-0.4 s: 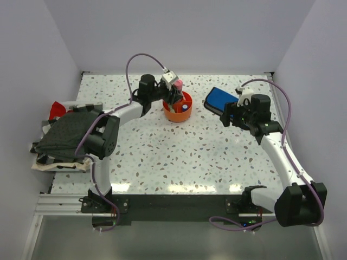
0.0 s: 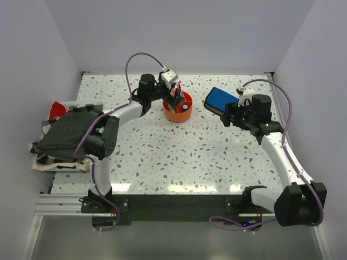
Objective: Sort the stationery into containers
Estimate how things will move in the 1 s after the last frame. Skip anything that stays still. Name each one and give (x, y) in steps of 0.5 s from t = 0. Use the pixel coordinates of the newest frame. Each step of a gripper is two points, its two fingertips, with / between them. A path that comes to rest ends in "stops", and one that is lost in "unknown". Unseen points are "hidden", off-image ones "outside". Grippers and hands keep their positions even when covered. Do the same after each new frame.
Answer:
robot's left gripper: (174, 86)/(185, 98) (165, 54)/(179, 69) (119, 85)/(138, 93)
robot's right gripper: (221, 118)/(235, 115) (221, 119)/(238, 115) (230, 117)/(248, 116)

